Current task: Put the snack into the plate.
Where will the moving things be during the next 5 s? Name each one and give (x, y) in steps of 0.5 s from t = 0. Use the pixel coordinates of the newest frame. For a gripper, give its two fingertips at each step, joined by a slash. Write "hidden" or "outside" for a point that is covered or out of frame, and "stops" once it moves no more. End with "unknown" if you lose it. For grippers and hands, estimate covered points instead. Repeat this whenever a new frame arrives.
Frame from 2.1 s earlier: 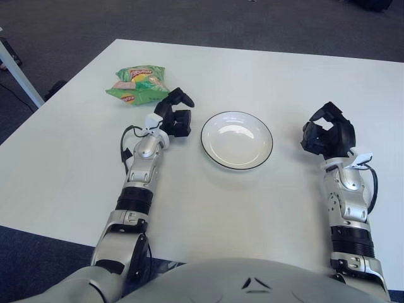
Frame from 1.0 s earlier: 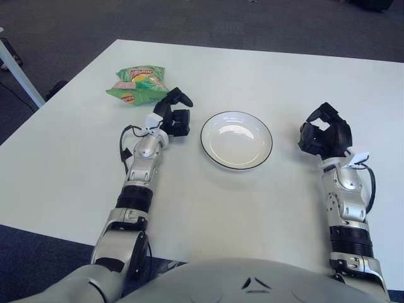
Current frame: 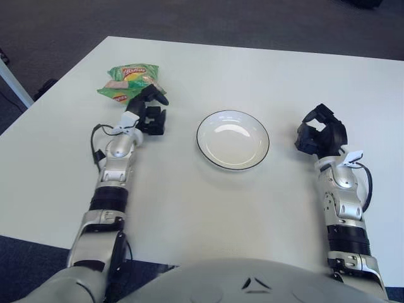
green bag of chips: (132, 83) (132, 83) (132, 83) (132, 83) (132, 82) (131, 82) (134, 70) (135, 66) (137, 63) stops
left gripper: (165, 110)/(167, 104) (154, 99)/(158, 90) (150, 91)/(153, 83) (150, 92)/(154, 83) (151, 91)/(154, 81) (152, 88)/(156, 74) (149, 77)/(150, 43) (147, 72)/(147, 31) (146, 70)/(146, 26) (146, 68)/(147, 25) (153, 69)/(149, 35)

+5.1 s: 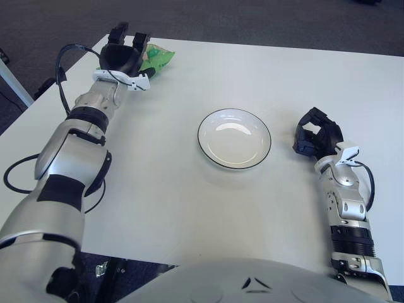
green bag of chips: (137, 62) (137, 62) (137, 62) (137, 63) (140, 68) (141, 70) stops
left gripper: (154, 69)/(149, 37) (159, 77)/(151, 52) (162, 82)/(154, 62) (161, 87)/(155, 71) (166, 94)/(165, 74) (175, 109)/(179, 83) (183, 124)/(193, 92) (183, 126)/(195, 89) (176, 101)/(175, 66) (171, 87)/(165, 52) (167, 80)/(159, 49)

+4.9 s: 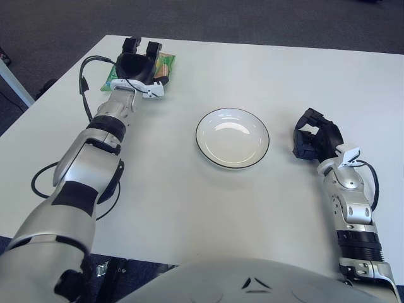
green bag of chips: (140, 72) (140, 72) (141, 72) (140, 73) (148, 74) (161, 82) (164, 93) (164, 99) stops
left gripper: (168, 79)/(160, 46) (165, 84)/(155, 59) (158, 95)/(154, 70) (158, 95)/(155, 74) (168, 91)/(162, 73) (177, 99)/(172, 76) (178, 117)/(173, 87) (176, 128)/(170, 92) (177, 120)/(168, 84) (180, 113)/(169, 75) (181, 109)/(169, 66)

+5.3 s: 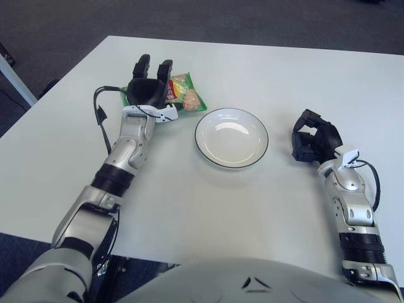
green bag of chips: (163, 99) (160, 95) (160, 92) (159, 91) (157, 90) (156, 91) (156, 82) (165, 70) (180, 61) (198, 68) (219, 85)
left gripper: (182, 106)/(169, 61) (187, 105)/(176, 66) (184, 103)/(176, 69) (184, 101)/(175, 74) (181, 99)/(172, 73) (178, 99)/(172, 73) (177, 94)/(174, 65) (187, 82)/(187, 54) (200, 74)/(204, 46) (211, 86)/(220, 57) (225, 104)/(238, 76)

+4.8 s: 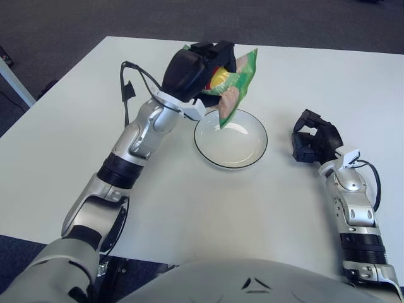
green bag of chips: (213, 80) (227, 93) (235, 109) (232, 122) (230, 126) (227, 124) (229, 127) (231, 130) stops
left gripper: (221, 100)/(233, 71) (231, 110)/(245, 84) (237, 123)/(255, 100) (238, 134)/(256, 116) (239, 142)/(258, 124) (235, 144)/(252, 129) (232, 152)/(262, 122) (228, 159)/(272, 116) (224, 157)/(272, 105) (222, 149)/(264, 90) (219, 141)/(257, 74)

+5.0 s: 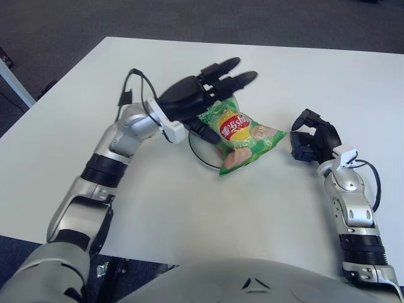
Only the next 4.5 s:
left gripper: (219, 141)/(257, 74) (210, 119)/(231, 57) (204, 96)/(209, 38) (189, 83)/(187, 34) (173, 71)/(168, 36) (170, 61)/(165, 44) (179, 75)/(170, 59) (175, 94)/(168, 77) (170, 112)/(167, 96) (168, 123)/(166, 107)
right gripper: (292, 133)/(292, 129) (293, 133)/(293, 130) (293, 133)/(293, 130) (293, 133)/(293, 130) (293, 133)/(293, 130) (293, 133)/(293, 130) (294, 133)/(294, 130) (297, 132)/(297, 129) (300, 132)/(301, 129) (302, 131)/(303, 128)

